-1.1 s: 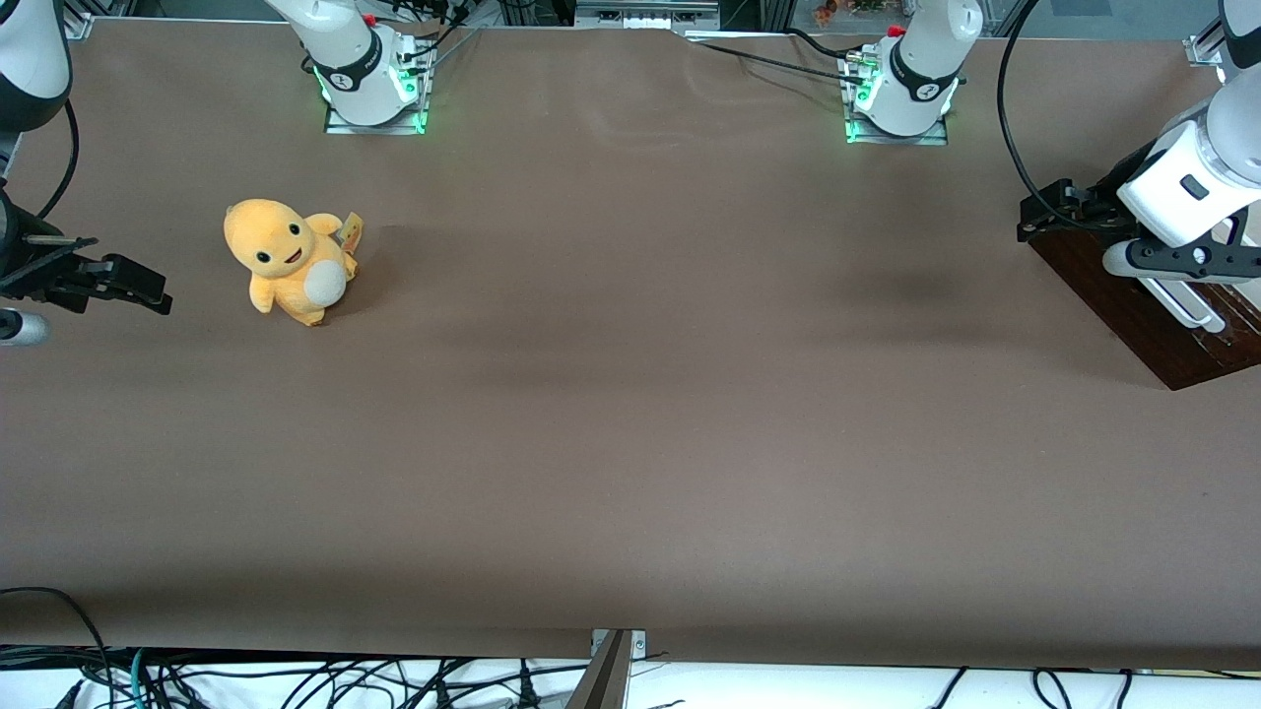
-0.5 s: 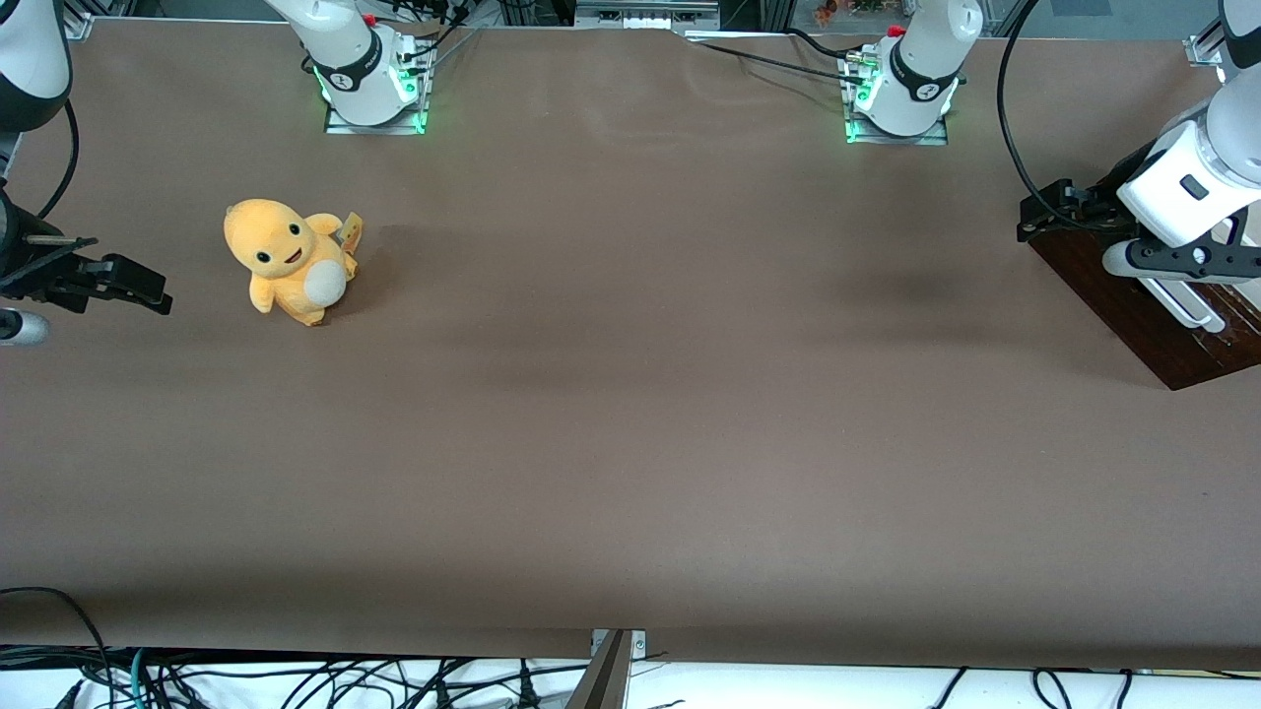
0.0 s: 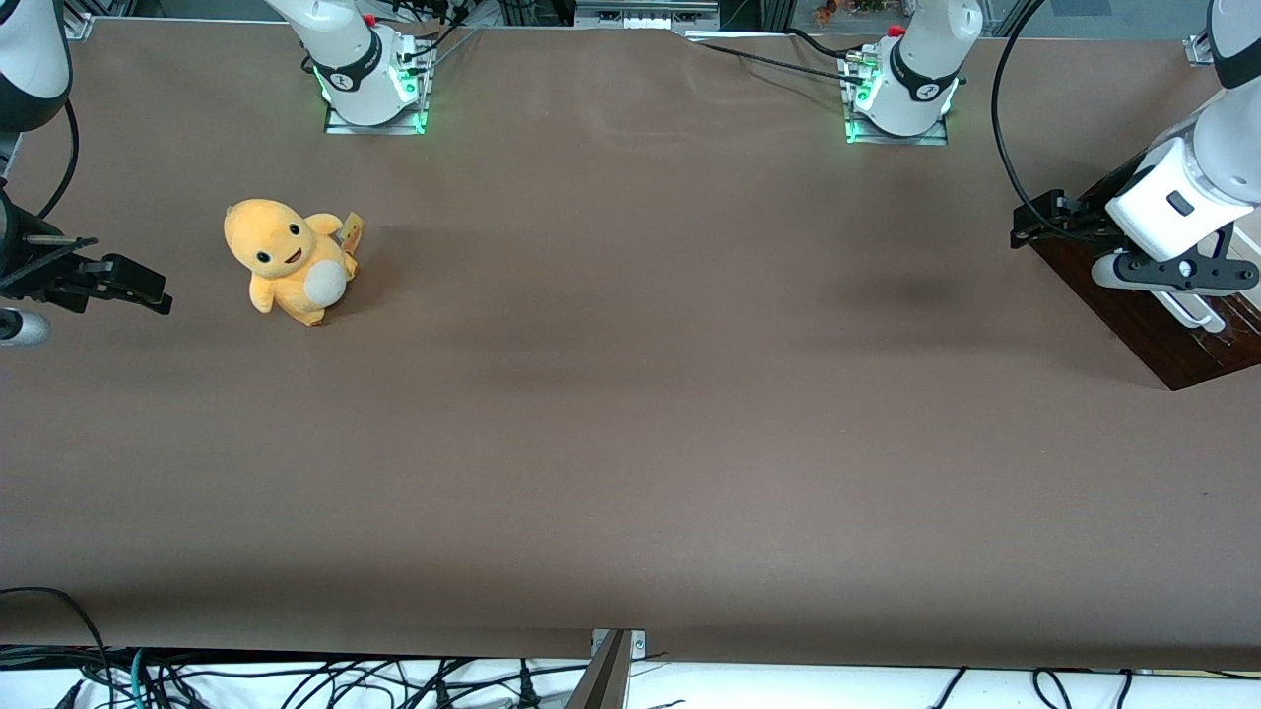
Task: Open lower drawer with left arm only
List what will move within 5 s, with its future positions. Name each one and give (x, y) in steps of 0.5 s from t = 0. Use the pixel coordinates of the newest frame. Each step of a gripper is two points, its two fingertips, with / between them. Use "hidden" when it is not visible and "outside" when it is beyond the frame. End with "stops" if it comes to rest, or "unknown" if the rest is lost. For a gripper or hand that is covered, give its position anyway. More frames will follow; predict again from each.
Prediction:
gripper: (1014, 241)/(1088, 247) (1013, 243)/(1087, 249) (1032, 248)/(1110, 250) (1051, 279)/(1130, 267) (1047, 293)/(1112, 273) (1090, 297)/(1137, 282) (1137, 299)/(1182, 282) (1140, 293)/(1175, 276) (1151, 284)/(1167, 276) stops

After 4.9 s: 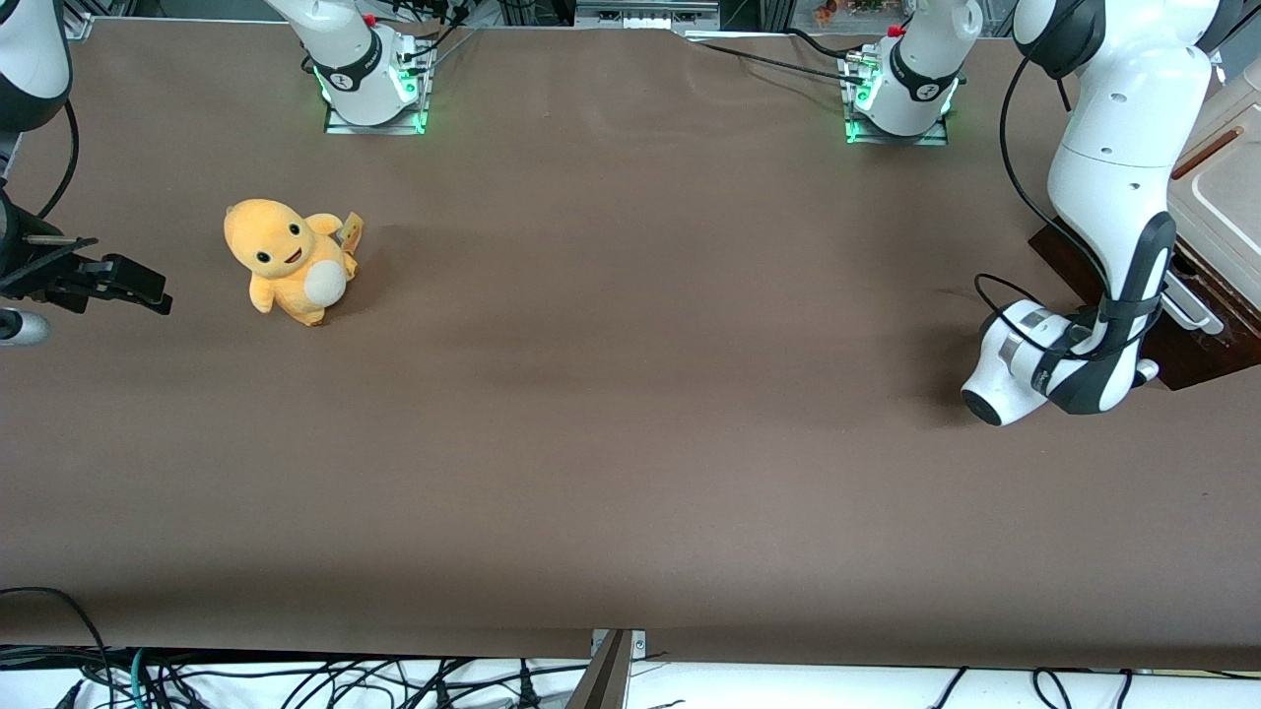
dark wooden lower drawer with metal handle: (1214, 264) (1192, 277) (1179, 286) stops
gripper: (1153, 284)/(1161, 280) (1133, 298)/(1141, 293) (1120, 307)/(1128, 303) (1112, 313)/(1120, 308) (1097, 322)/(1120, 310) (1070, 336)/(1120, 319) (1035, 328)/(1101, 311) (988, 317)/(1063, 305) (969, 297)/(1047, 296) (962, 281)/(1034, 283) (1009, 260)/(1085, 266)

